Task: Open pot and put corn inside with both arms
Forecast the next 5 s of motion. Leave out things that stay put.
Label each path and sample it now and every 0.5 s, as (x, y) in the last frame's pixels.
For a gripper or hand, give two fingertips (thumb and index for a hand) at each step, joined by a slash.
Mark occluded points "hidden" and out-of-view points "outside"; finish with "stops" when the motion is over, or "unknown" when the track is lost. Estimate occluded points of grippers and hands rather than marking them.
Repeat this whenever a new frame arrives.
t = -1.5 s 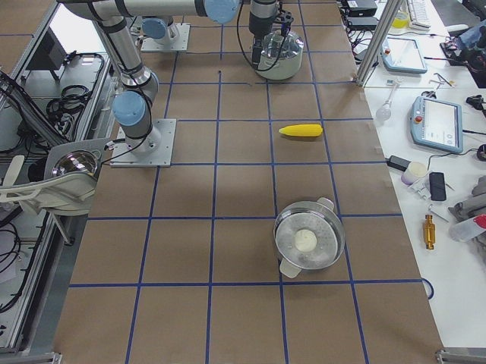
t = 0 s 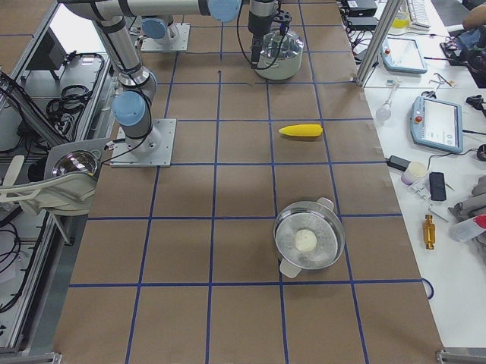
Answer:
yellow corn cob: (301, 130) (301, 130) (301, 130) (301, 130) (301, 130) (301, 130) (301, 130) (301, 130) (301, 130) (306, 124) (310, 118)
glass pot lid: (278, 43) (278, 43) (278, 43) (278, 43) (278, 43) (278, 43) (278, 43) (278, 43) (278, 43) (279, 30) (280, 16)
right gripper: (254, 68)/(255, 63) (254, 68)/(255, 63) (261, 75)/(262, 69) (274, 88)/(274, 82) (286, 100)/(287, 94) (299, 116)/(299, 110) (302, 126)/(302, 119) (302, 132)/(302, 123) (301, 137)/(301, 128) (304, 131)/(304, 122) (308, 124)/(308, 116)
left gripper: outside outside outside outside (279, 23)/(279, 18) (280, 31)/(280, 26) (280, 37)/(280, 31) (280, 38)/(280, 33) (279, 39)/(279, 35) (280, 25)/(280, 21) (281, 11)/(281, 7)

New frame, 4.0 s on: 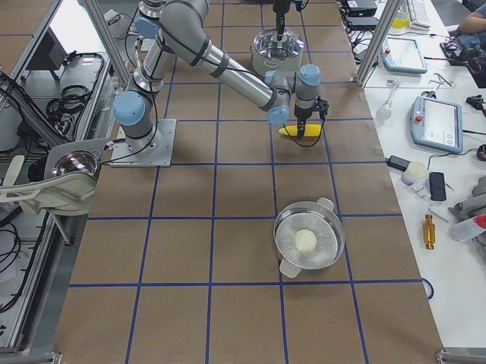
yellow corn cob: (301, 130) (306, 124) (310, 118) (303, 75) (292, 41) (285, 48) (279, 54) stops
glass pot lid: (278, 43) (279, 30) (280, 16) hidden hidden hidden hidden hidden hidden (267, 23) (277, 31)
right gripper: (301, 137)/(301, 128) (305, 131)/(305, 122) (308, 124)/(308, 115) (301, 81)/(301, 73) (290, 46)/(290, 39) (284, 48)/(284, 42) (279, 51)/(279, 45) (279, 54)/(279, 48) (279, 56)/(280, 50) (279, 59)/(279, 54) (268, 67)/(268, 61)
left gripper: (279, 39)/(279, 35) (280, 25)/(280, 21) (281, 10)/(281, 6) outside outside outside outside outside outside (268, 17)/(268, 14) (278, 26)/(278, 22)
human hand: (454, 32)/(450, 34) (454, 32)/(450, 34) (454, 32)/(450, 34) (454, 32)/(450, 34) (454, 32)/(450, 34) (454, 32)/(450, 34) (454, 32)/(450, 34) (454, 32)/(450, 34) (454, 32)/(450, 34) (455, 33)/(450, 35) (463, 44)/(459, 47)

